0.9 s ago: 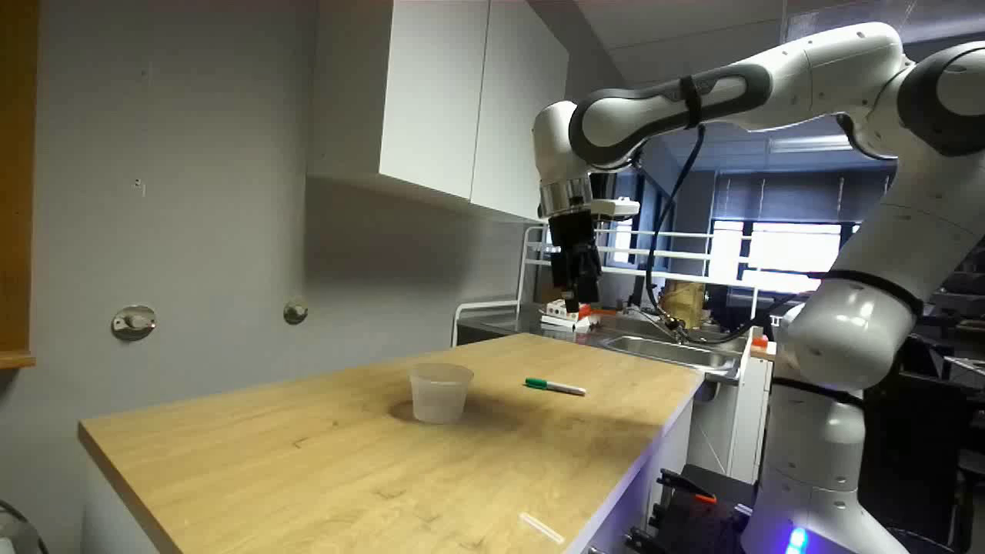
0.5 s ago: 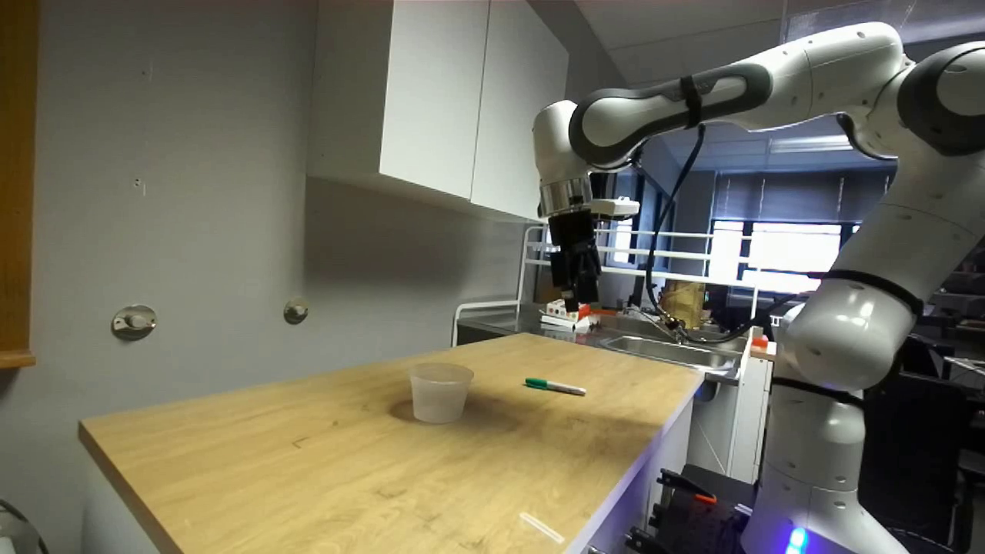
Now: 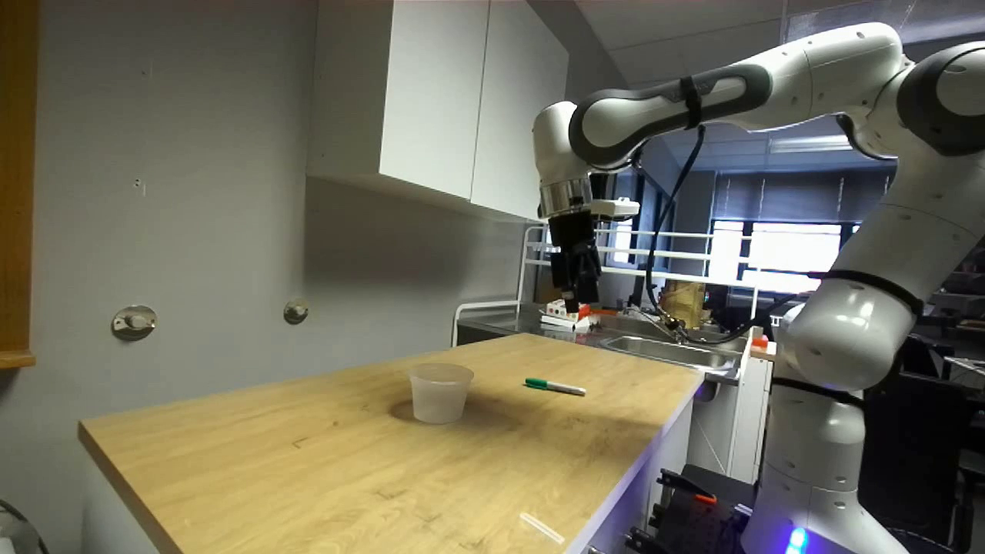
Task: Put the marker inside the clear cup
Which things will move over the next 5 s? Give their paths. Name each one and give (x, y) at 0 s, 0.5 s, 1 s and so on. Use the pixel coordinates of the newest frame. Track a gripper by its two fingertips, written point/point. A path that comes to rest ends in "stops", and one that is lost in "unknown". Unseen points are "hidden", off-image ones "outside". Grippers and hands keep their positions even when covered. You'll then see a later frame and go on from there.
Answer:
gripper: (591, 300)/(572, 309) (591, 305)/(573, 314) (586, 314)/(572, 324) (580, 331)/(572, 339) (579, 354)/(575, 360) (575, 372)/(573, 377) (572, 385)/(570, 389) (571, 391)/(570, 392) (565, 372)/(563, 374) (563, 367)/(559, 371) (563, 383)/(560, 388)

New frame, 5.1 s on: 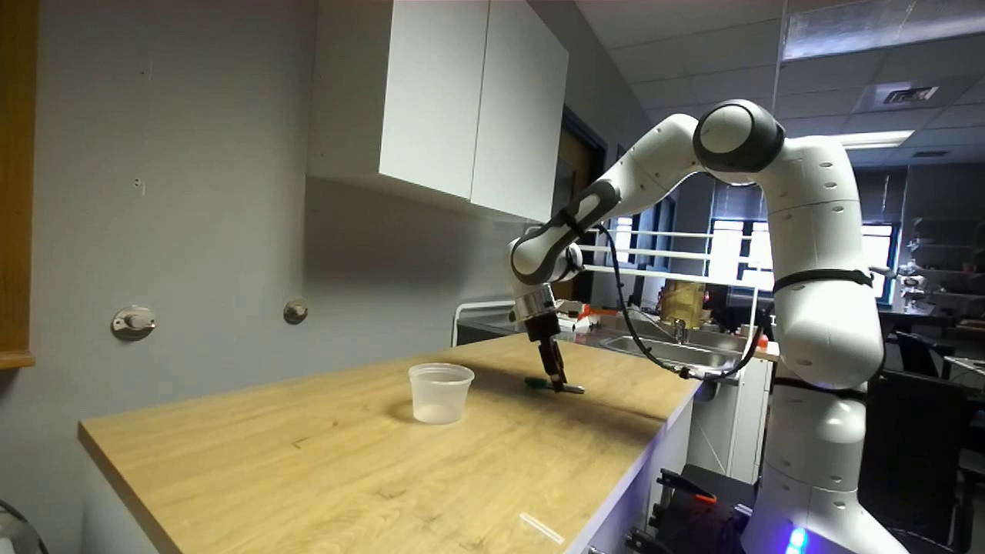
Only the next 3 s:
green-capped marker: (554, 386) (553, 385) (552, 385) (535, 351) (511, 324) (478, 328) (452, 350)
gripper: (563, 384)/(559, 389) (563, 387)/(561, 389) (561, 386)/(561, 387) (544, 356)/(541, 357) (514, 322)/(508, 323) (478, 320)/(471, 320) (453, 343)/(444, 344)

